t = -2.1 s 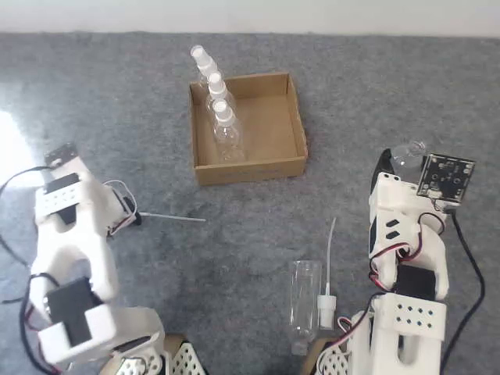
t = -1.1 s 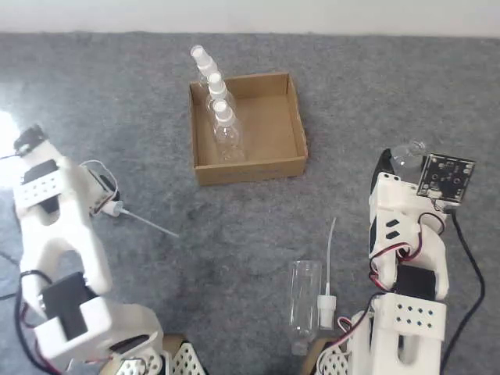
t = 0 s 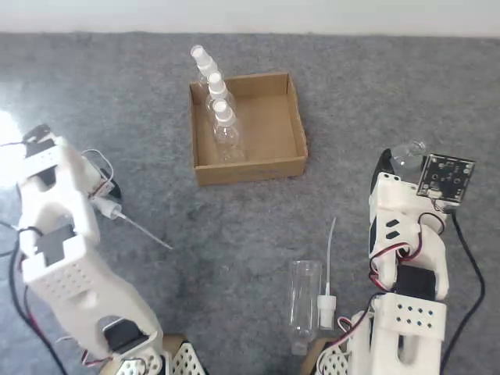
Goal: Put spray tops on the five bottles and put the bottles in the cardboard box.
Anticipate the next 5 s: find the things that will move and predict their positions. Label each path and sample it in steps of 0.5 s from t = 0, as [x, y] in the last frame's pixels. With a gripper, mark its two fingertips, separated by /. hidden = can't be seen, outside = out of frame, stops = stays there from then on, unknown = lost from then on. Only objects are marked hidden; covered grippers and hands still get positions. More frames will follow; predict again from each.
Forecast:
white spray top with tube: [122, 216] [114, 227] [109, 223] [104, 220] [97, 213] [86, 205] [97, 190] [120, 165] [127, 148] [137, 138] [144, 146]
clear plastic bottle: [403, 166] [403, 166] [396, 165] [388, 165] [376, 164] [352, 168] [323, 176] [322, 177] [304, 187] [279, 198] [255, 215]
left gripper: [91, 215]/[120, 197] [94, 211]/[108, 202] [89, 207]/[103, 198] [85, 203]/[98, 195] [77, 195]/[90, 187] [64, 180]/[77, 170] [79, 159]/[94, 152] [91, 133]/[106, 125] [88, 117]/[103, 106] [95, 108]/[112, 96] [98, 121]/[114, 106]
right gripper: [388, 148]/[425, 156] [388, 148]/[425, 156] [380, 148]/[417, 155] [372, 148]/[409, 154] [359, 148]/[397, 152] [331, 156]/[368, 153] [302, 169]/[338, 159] [301, 170]/[336, 159] [283, 180]/[317, 165] [257, 195]/[288, 175] [232, 217]/[260, 190]

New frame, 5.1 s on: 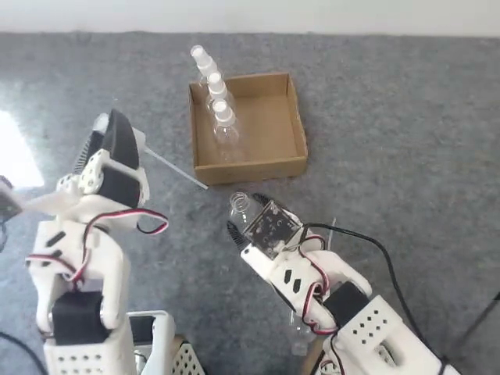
white spray top with tube: [145, 148] [164, 157] [168, 163] [174, 170] [185, 179] [205, 190] [220, 202] [226, 208] stops
clear plastic bottle: [250, 219] [241, 227] [240, 228] [240, 229] [240, 228] [239, 225] [241, 224] stops
left gripper: [98, 125]/[114, 109] [118, 133]/[137, 116] [123, 138]/[143, 122] [130, 143]/[150, 127] [146, 148]/[167, 135] [172, 154]/[194, 144] [190, 160]/[217, 155] [200, 161]/[236, 165] [169, 154]/[207, 151] [153, 154]/[190, 147] [146, 155]/[181, 146]
right gripper: [227, 222]/[254, 193] [217, 230]/[239, 201] [217, 232]/[238, 202] [216, 234]/[237, 203] [216, 233]/[237, 201] [214, 228]/[235, 197] [216, 226]/[239, 195] stops

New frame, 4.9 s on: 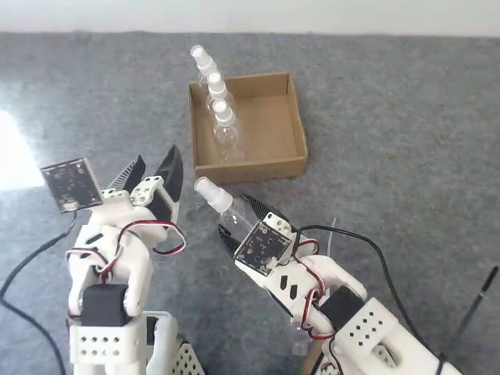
white spray top with tube: [228, 210] [234, 213] [238, 216] [245, 211] [258, 203] [262, 202] [274, 202] [290, 198] [290, 198] [302, 172] [315, 140]
clear plastic bottle: [242, 225] [245, 227] [247, 227] [248, 216] [250, 198] [254, 197] [266, 198] [283, 195] [283, 195] [293, 166] [298, 128]
left gripper: [141, 155]/[176, 145] [168, 157]/[203, 153] [185, 163]/[217, 163] [197, 169]/[226, 172] [211, 173]/[239, 179] [177, 163]/[205, 163] [120, 172]/[146, 165] [102, 187]/[123, 179] [88, 185]/[98, 183] stops
right gripper: [218, 224]/[241, 194] [218, 221]/[243, 191] [220, 222]/[245, 191] [226, 220]/[251, 189] [236, 214]/[262, 184] [241, 209]/[269, 183] [254, 210]/[281, 185] [270, 203]/[298, 180] [270, 204]/[298, 180] [280, 173]/[314, 152] [285, 139]/[327, 116]

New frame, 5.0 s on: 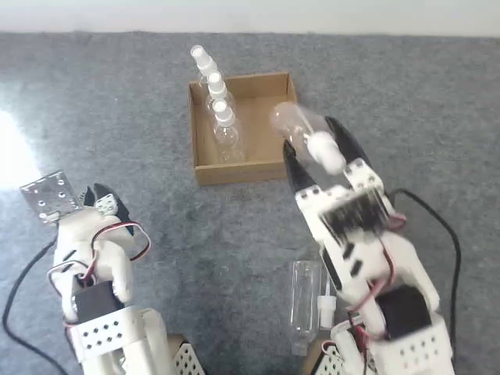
white spray top with tube: [315, 140] [296, 107] [284, 80] [277, 77] stops
clear plastic bottle: [298, 128] [289, 104] [281, 89] [276, 90] stops
right gripper: [285, 139]/[327, 116] [265, 109]/[305, 90] [262, 89]/[296, 77] [257, 91]/[290, 78] [261, 91]/[293, 80] [262, 90]/[294, 80] [260, 86]/[293, 79] [257, 82]/[293, 77] [257, 84]/[294, 78] [258, 93]/[295, 84] [260, 103]/[297, 91]

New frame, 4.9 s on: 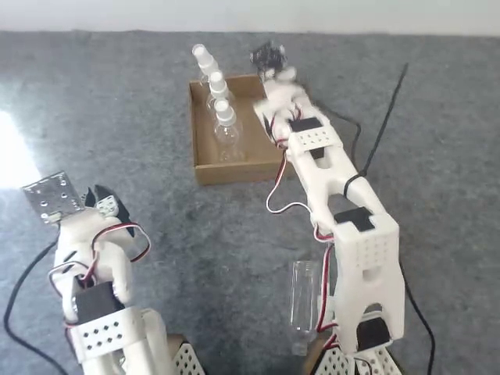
right gripper: [259, 101]/[296, 89] [263, 114]/[299, 100] [262, 122]/[299, 106] [264, 122]/[300, 107] [268, 123]/[302, 109] [273, 131]/[307, 116] [283, 154]/[316, 139] [281, 198]/[316, 186] [279, 241]/[316, 232] [284, 274]/[322, 267] [291, 282]/[322, 278]

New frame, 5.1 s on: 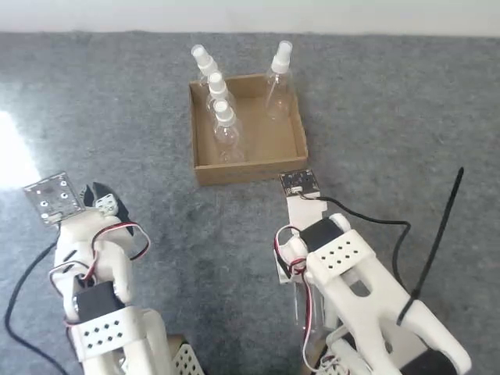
clear plastic bottle: [309, 302] [307, 268] [314, 233] [342, 221] [370, 209] [370, 209] [370, 209] [370, 209] [370, 209] [373, 202] [378, 192]
white spray top with tube: [330, 292] [334, 292] [336, 292] [339, 292] stops
right gripper: [292, 282]/[322, 280] [298, 245]/[325, 251] [317, 210]/[340, 226] [356, 199]/[376, 219] [395, 188]/[412, 213] [387, 185]/[405, 211] [367, 173]/[391, 198] [365, 174]/[391, 199] [363, 175]/[391, 200] [369, 174]/[393, 196] [380, 171]/[398, 191]

